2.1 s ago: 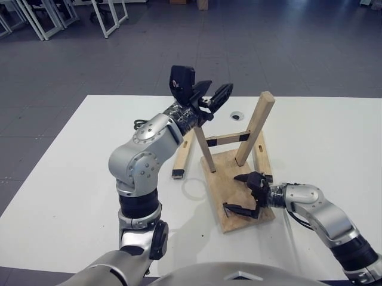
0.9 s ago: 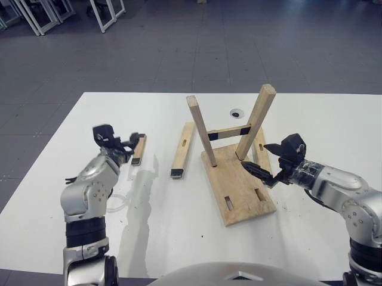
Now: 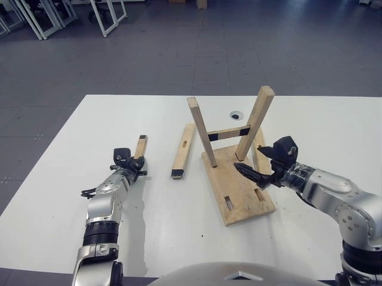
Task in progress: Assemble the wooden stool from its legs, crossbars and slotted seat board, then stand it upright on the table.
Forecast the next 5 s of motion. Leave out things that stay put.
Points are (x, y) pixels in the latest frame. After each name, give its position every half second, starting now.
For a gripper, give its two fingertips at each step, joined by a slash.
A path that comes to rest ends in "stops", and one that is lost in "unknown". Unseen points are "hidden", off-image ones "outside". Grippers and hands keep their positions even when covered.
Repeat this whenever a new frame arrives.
short wooden crossbar with black ends: (140, 150) (163, 126) (195, 113) (218, 120) (219, 120) (255, 131) (274, 134) (273, 133) (275, 138) (288, 144) (290, 145)
slotted wooden leg: (261, 155) (261, 155) (261, 155) (261, 155) (261, 155) (261, 155) (261, 155) (261, 155) (268, 157) (279, 160) (281, 161)
left gripper: (130, 159)/(143, 157) (153, 138)/(165, 140) (182, 126)/(194, 132) (201, 133)/(213, 141) (203, 134)/(219, 144) (192, 142)/(213, 158) (180, 143)/(202, 158) (177, 143)/(199, 155) (178, 144)/(201, 156) stops
right gripper: (257, 148)/(233, 163) (242, 125)/(225, 131) (227, 102)/(213, 102) (221, 93)/(208, 94) (224, 92)/(212, 94) (260, 105)/(249, 106) (278, 113)/(278, 112) (273, 115)/(282, 112) (274, 120)/(283, 118) (285, 126)/(294, 126) (289, 128)/(298, 126)

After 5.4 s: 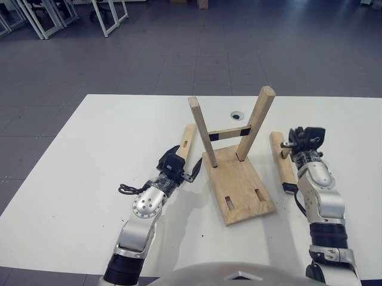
short wooden crossbar with black ends: (292, 145) (294, 144) (296, 143) (296, 142) (295, 143) (294, 143) (296, 144) (295, 108) (290, 49) (254, 68) (242, 84)
slotted wooden leg: (284, 161) (285, 162) (286, 162) (286, 162) (286, 162) (286, 162) (285, 162) (263, 135) (226, 90) (199, 109) (198, 122)
left gripper: (180, 145)/(202, 157) (181, 145)/(203, 157) (182, 145)/(204, 156) (183, 143)/(206, 155) (184, 141)/(207, 154) (183, 144)/(205, 156) (183, 145)/(205, 157) (196, 140)/(214, 148) (216, 133)/(227, 132) (219, 126)/(231, 128) (219, 123)/(233, 123)
right gripper: (291, 129)/(301, 127) (295, 125)/(316, 123) (300, 112)/(331, 109) (308, 80)/(339, 73) (315, 83)/(343, 83) (307, 127)/(337, 130) (281, 180)/(303, 180) (284, 167)/(292, 167) (288, 148)/(281, 148) (262, 149)/(254, 160) (248, 155)/(243, 168)

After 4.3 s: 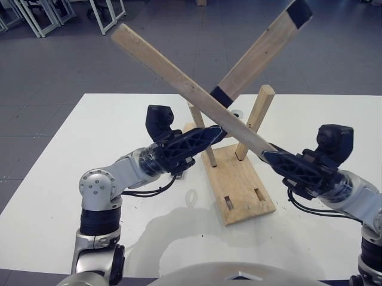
short wooden crossbar with black ends: (260, 56) (245, 85) (238, 83) (242, 146) (242, 162) (244, 163) (246, 167) (248, 172) (251, 177) stops
slotted wooden leg: (202, 100) (196, 122) (202, 122) (207, 159) (207, 170) (209, 170) (211, 172) (214, 174) (216, 175) stops
left gripper: (218, 127)/(228, 131) (219, 125)/(235, 125) (218, 122)/(229, 120) (223, 161)/(232, 170) (223, 172)/(232, 183) (224, 173)/(233, 184) (226, 173)/(234, 186) (228, 174)/(234, 189) (231, 174)/(234, 191) (210, 186)/(213, 206) (170, 148)/(191, 154)
right gripper: (270, 143)/(262, 153) (248, 157)/(241, 170) (247, 152)/(245, 166) (274, 160)/(261, 173) (278, 164)/(262, 177) (274, 174)/(258, 189) (275, 173)/(259, 188) (277, 169)/(260, 185) (280, 166)/(262, 181) (271, 166)/(252, 182) (274, 168)/(253, 182)

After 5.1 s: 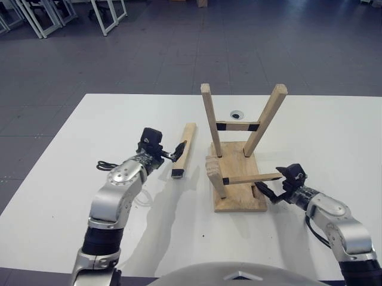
short wooden crossbar with black ends: (251, 178) (251, 178) (251, 178) (251, 178) (251, 178) (251, 178) (251, 178) (250, 179) (236, 179) (226, 180) (226, 180)
slotted wooden leg: (216, 177) (216, 177) (216, 177) (216, 177) (216, 177) (215, 177) (214, 177) (213, 177) (199, 172) (190, 168) (190, 168)
slotted wooden leg: (183, 151) (183, 151) (171, 147) (198, 49) (248, 72) (275, 99) (285, 128) (295, 157) (293, 176) (285, 181) (281, 184)
left gripper: (161, 138)/(186, 141) (168, 163)/(188, 165) (161, 160)/(174, 160) (174, 98)/(186, 99) (204, 119)/(216, 126) (210, 125)/(221, 134) (200, 122)/(211, 129) (191, 118)/(200, 124) (180, 115)/(190, 119) (170, 118)/(184, 120) (170, 122)/(185, 122)
right gripper: (275, 168)/(254, 182) (303, 147)/(275, 154) (313, 140)/(284, 142) (274, 89)/(264, 94) (245, 92)/(249, 91) (243, 107)/(250, 107) (258, 131)/(262, 137) (273, 155)/(273, 166) (270, 172)/(268, 186) (258, 175)/(255, 191) (256, 175)/(252, 193)

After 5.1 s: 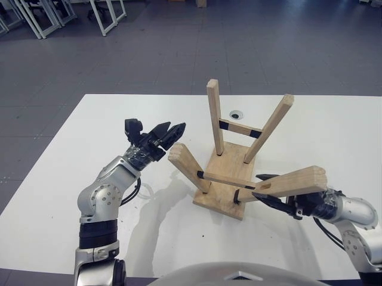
wooden seat board with two braced legs: (233, 157) (232, 155) (232, 151) (236, 147) (237, 140) (237, 138) (236, 137) (236, 137) (235, 136) (236, 141) (240, 148)
short wooden crossbar with black ends: (226, 180) (225, 176) (225, 169) (226, 162) (224, 152) (224, 148) (225, 150) (225, 151) (225, 153) (223, 157) (218, 163)
slotted wooden leg: (190, 168) (189, 165) (190, 159) (193, 151) (193, 139) (193, 136) (194, 138) (194, 139) (194, 141) (193, 142) (189, 145)
slotted wooden leg: (281, 185) (275, 183) (265, 174) (261, 165) (255, 157) (254, 154) (256, 154) (257, 154) (258, 154) (255, 160) (251, 170)
left gripper: (171, 122)/(186, 123) (171, 123)/(186, 124) (173, 124)/(188, 125) (151, 101)/(169, 101) (149, 66)/(169, 64) (229, 66)/(246, 66) (212, 83)/(228, 84) (195, 100)/(211, 101) (178, 117)/(193, 119) (194, 173)/(201, 181) (205, 175)/(212, 183)
right gripper: (255, 176)/(251, 193) (251, 174)/(247, 191) (245, 167)/(240, 184) (244, 160)/(238, 176) (243, 151)/(234, 166) (242, 148)/(233, 163) (242, 149)/(235, 163) (242, 150)/(236, 164) (242, 151)/(238, 165) (245, 160)/(236, 176) (273, 159)/(260, 178)

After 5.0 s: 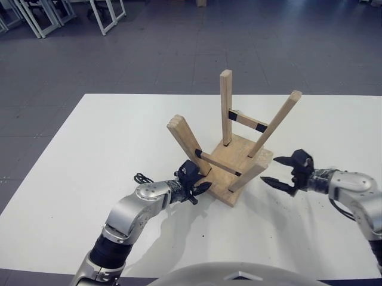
wooden seat board with two braced legs: (240, 148) (239, 147) (239, 147) (233, 144) (218, 139) (211, 137) (211, 138) (210, 139) (215, 148) (208, 192) (208, 192)
short wooden crossbar with black ends: (218, 163) (217, 161) (217, 161) (222, 153) (236, 131) (241, 121) (240, 118) (240, 117) (247, 133) (245, 159) (232, 160)
slotted wooden leg: (189, 145) (189, 143) (189, 142) (204, 141) (240, 136) (255, 133) (257, 130) (259, 127) (258, 148) (254, 167) (238, 145)
slotted wooden leg: (251, 170) (248, 169) (248, 169) (232, 163) (192, 149) (181, 146) (189, 150) (196, 151) (178, 153) (165, 159) (169, 151)
left gripper: (205, 175)/(212, 183) (203, 172)/(210, 180) (202, 171)/(209, 179) (190, 167)/(197, 174) (159, 160)/(168, 165) (155, 148)/(164, 156) (168, 133)/(177, 147) (191, 139)/(199, 159) (187, 134)/(192, 145) (182, 123)/(184, 127) (182, 118)/(187, 111)
right gripper: (273, 159)/(260, 178) (268, 68)/(252, 73) (266, 23)/(250, 24) (259, 35)/(246, 39) (209, 101)/(198, 116) (222, 125)/(212, 144) (275, 121)/(266, 139) (266, 113)/(256, 131) (263, 129)/(257, 141) (261, 135)/(256, 138) (248, 130)/(248, 118)

